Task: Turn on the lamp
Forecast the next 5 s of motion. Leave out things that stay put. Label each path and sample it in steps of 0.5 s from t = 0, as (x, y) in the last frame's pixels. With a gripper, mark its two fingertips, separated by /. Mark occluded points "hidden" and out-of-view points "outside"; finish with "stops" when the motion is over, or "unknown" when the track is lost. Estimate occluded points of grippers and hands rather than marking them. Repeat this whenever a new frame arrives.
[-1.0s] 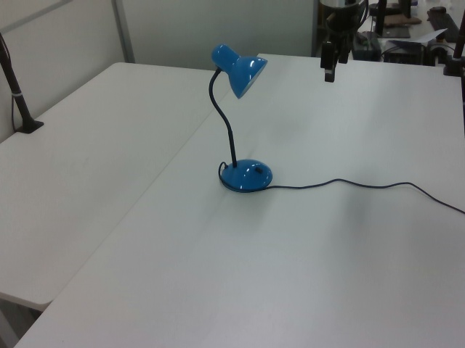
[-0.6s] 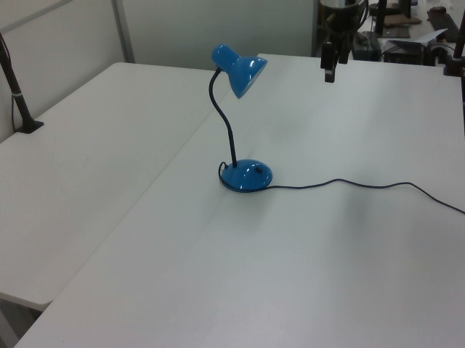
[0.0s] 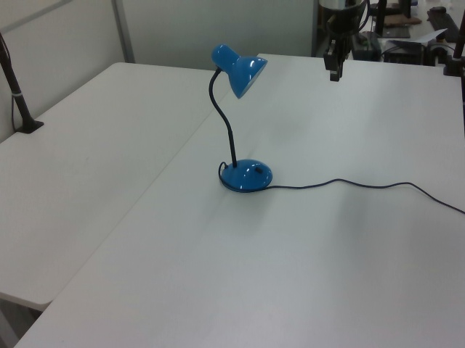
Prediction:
gripper: (338, 76)/(335, 81) (325, 97)/(325, 97) (301, 146)/(301, 146) (276, 168)/(276, 169) (262, 172)/(262, 172) (257, 168)/(257, 169) (256, 167)/(256, 167) (253, 167)/(253, 167) (282, 161)/(282, 161) (315, 126)/(313, 130) (343, 83)/(332, 97)

